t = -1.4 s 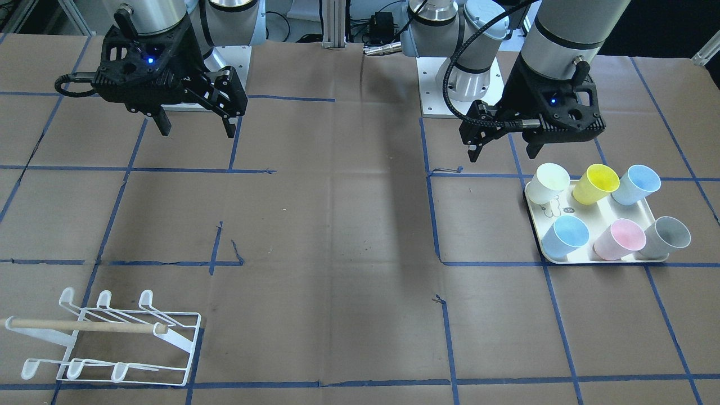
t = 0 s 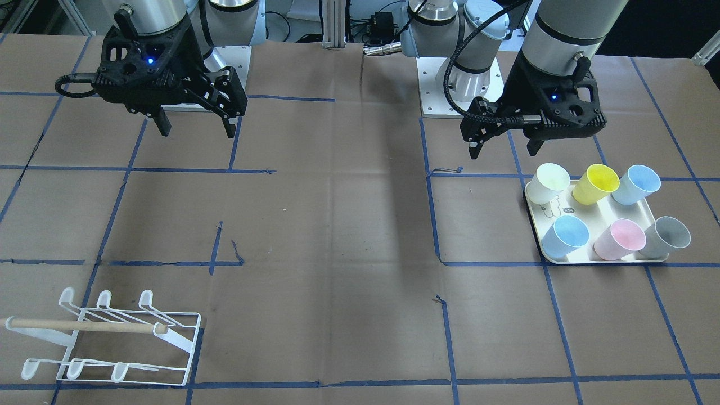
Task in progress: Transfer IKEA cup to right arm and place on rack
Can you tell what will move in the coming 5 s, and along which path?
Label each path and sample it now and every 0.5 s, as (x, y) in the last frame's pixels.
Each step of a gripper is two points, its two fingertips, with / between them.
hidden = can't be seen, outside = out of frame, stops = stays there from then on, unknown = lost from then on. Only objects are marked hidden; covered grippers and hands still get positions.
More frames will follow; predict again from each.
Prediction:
light blue cup: (565, 236) (565, 236) (565, 236) (565, 236) (565, 236) (565, 236) (565, 236) (565, 236) (575, 231) (597, 221) (565, 222)
robot's left gripper: (528, 152)/(475, 155) (568, 152)/(517, 155) (621, 152)/(574, 154) (613, 184)/(569, 186) (596, 221)/(555, 223) (581, 235)/(542, 236) (568, 232)/(531, 233) (563, 232)/(535, 233) (551, 231)/(550, 231) (579, 216)/(578, 216) (606, 208)/(605, 208)
robot's right gripper: (230, 133)/(171, 132) (230, 133)/(172, 132) (232, 135)/(174, 133) (232, 136)/(175, 134) (232, 136)/(175, 134) (232, 136)/(175, 134) (232, 136)/(175, 134) (232, 136)/(175, 134) (233, 137)/(176, 136) (240, 156)/(183, 157) (256, 172)/(200, 178)

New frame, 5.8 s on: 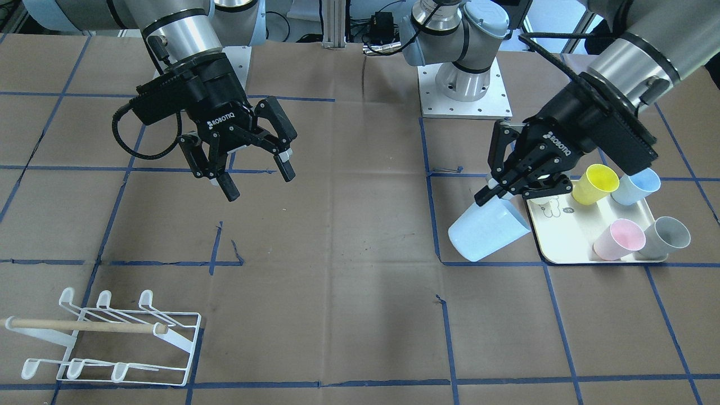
light blue cup: (488, 230) (440, 213) (392, 197) (375, 187) (362, 178) (352, 171) (344, 165) stops
robot's left gripper: (483, 205)/(481, 204) (420, 195)/(419, 194) (376, 166)/(375, 164) (364, 158)/(363, 156) (353, 152)/(351, 150) (341, 143)/(340, 142) stops
robot's right gripper: (288, 180)/(237, 197) (287, 169)/(252, 189) (271, 147)/(265, 171) (269, 141)/(279, 159) (286, 134)/(294, 152) (303, 144)/(308, 160) (312, 162)/(317, 175) (322, 173)/(324, 185) (330, 177)/(331, 188) (333, 180)/(334, 189) (335, 182)/(335, 190)

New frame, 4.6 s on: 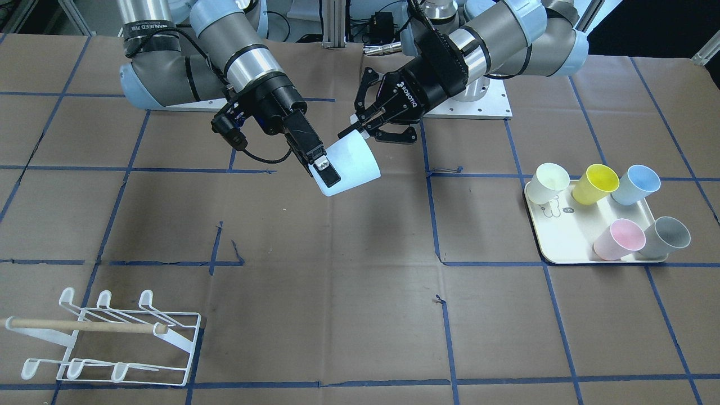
light blue cup: (345, 165) (344, 168) (321, 179) (298, 191) (272, 206) (231, 237) (173, 284) (114, 330) (99, 353) (97, 369) (102, 378)
robot's left gripper: (340, 141)/(339, 139) (344, 145)/(342, 143) (372, 168)/(343, 129) (429, 175)/(389, 131) (504, 193)/(460, 176) (530, 168)/(485, 168) (554, 131)/(506, 136) (566, 126)/(514, 132) (538, 160)/(485, 165) stops
robot's right gripper: (334, 182)/(335, 190) (335, 182)/(335, 190) (335, 183)/(335, 191) (317, 193)/(319, 201) (251, 220)/(249, 232) (189, 273)/(169, 281) (129, 306)/(92, 310) (102, 363)/(54, 366) outside (94, 400)/(50, 400) (104, 395)/(62, 393)

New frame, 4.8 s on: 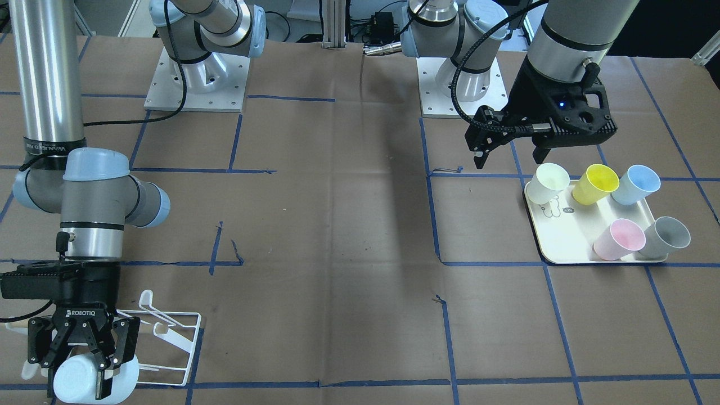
light blue cup: (96, 378) (109, 378) (122, 378) stops
white cup: (548, 183) (548, 183) (548, 183) (548, 183) (548, 183) (548, 183) (548, 183) (548, 183) (558, 184) (567, 185) (593, 176)
robot's left gripper: (534, 160)/(480, 165) (555, 158)/(501, 162) (590, 141)/(542, 143) (588, 139)/(548, 138) (575, 155)/(538, 154) (562, 173)/(526, 172) (553, 183)/(518, 182) (546, 177)/(525, 177) (537, 174)/(536, 174) (561, 173)/(560, 173) (589, 158)/(588, 158)
robot's right gripper: (99, 397)/(56, 397) (115, 389)/(61, 388) (125, 383)/(63, 384) (132, 351)/(62, 356) (173, 297)/(108, 306) (218, 243)/(161, 260) (245, 225)/(205, 244) (261, 203)/(231, 226) (276, 188)/(252, 213) (288, 166)/(270, 189) (284, 146)/(271, 167)

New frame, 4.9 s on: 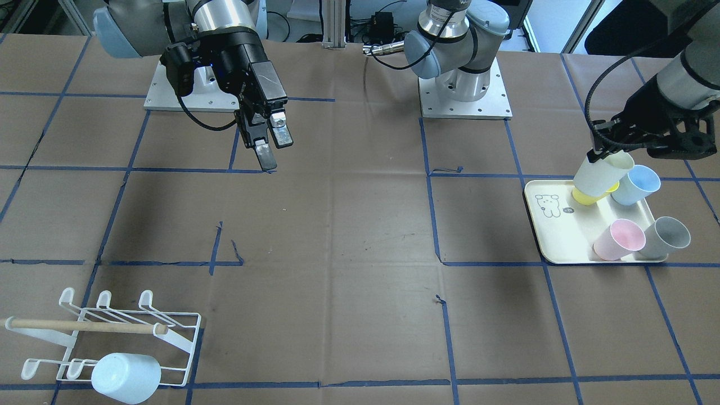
white cup: (602, 174) (552, 186) (501, 198) (452, 207) (410, 198) (371, 189) (369, 188) (367, 187) stops
robot's left gripper: (589, 160)/(588, 160) (556, 169)/(555, 169) (507, 179)/(506, 178) (448, 173)/(447, 172) (401, 171)/(400, 170) (370, 162)/(369, 161) (365, 160)/(364, 159) stops
robot's right gripper: (284, 148)/(271, 169) (283, 145)/(274, 164) (282, 144)/(277, 162) (282, 142)/(279, 161) (286, 134)/(285, 154) (291, 142)/(290, 158) (316, 151)/(310, 158) (334, 158)/(326, 161) (349, 180)/(339, 180) (359, 198)/(347, 196) (365, 199)/(352, 196)

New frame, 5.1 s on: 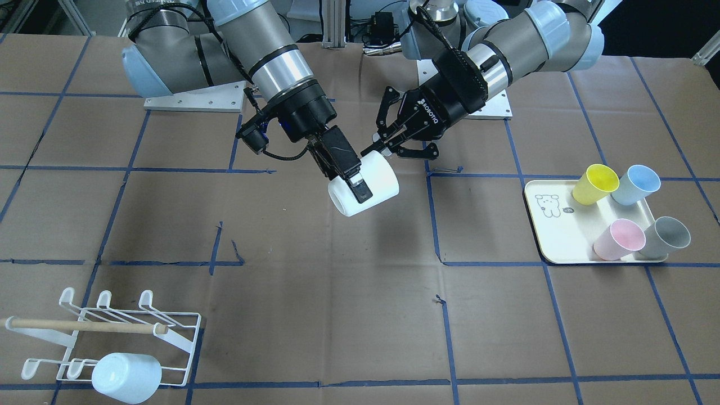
white cup: (363, 186) (363, 186) (363, 186) (367, 183) (371, 180) (347, 195) (322, 211) (246, 238) (143, 270) hidden hidden
robot's left gripper: (363, 158)/(362, 157) (363, 159)/(362, 158) (363, 159)/(363, 158) (365, 159)/(363, 156) (385, 174)/(357, 135) (423, 177)/(386, 133) (489, 190)/(447, 163) (525, 184)/(482, 180) (526, 155)/(478, 161) (524, 151)/(474, 156) (523, 152)/(473, 157)
robot's right gripper: (365, 199)/(352, 196) (365, 199)/(352, 196) (364, 201)/(353, 198) (372, 195)/(362, 193) (373, 195)/(363, 193) (372, 197)/(362, 195) (341, 220)/(333, 217) (263, 253)/(254, 252) (152, 287)/(134, 286) (35, 318)/outside outside

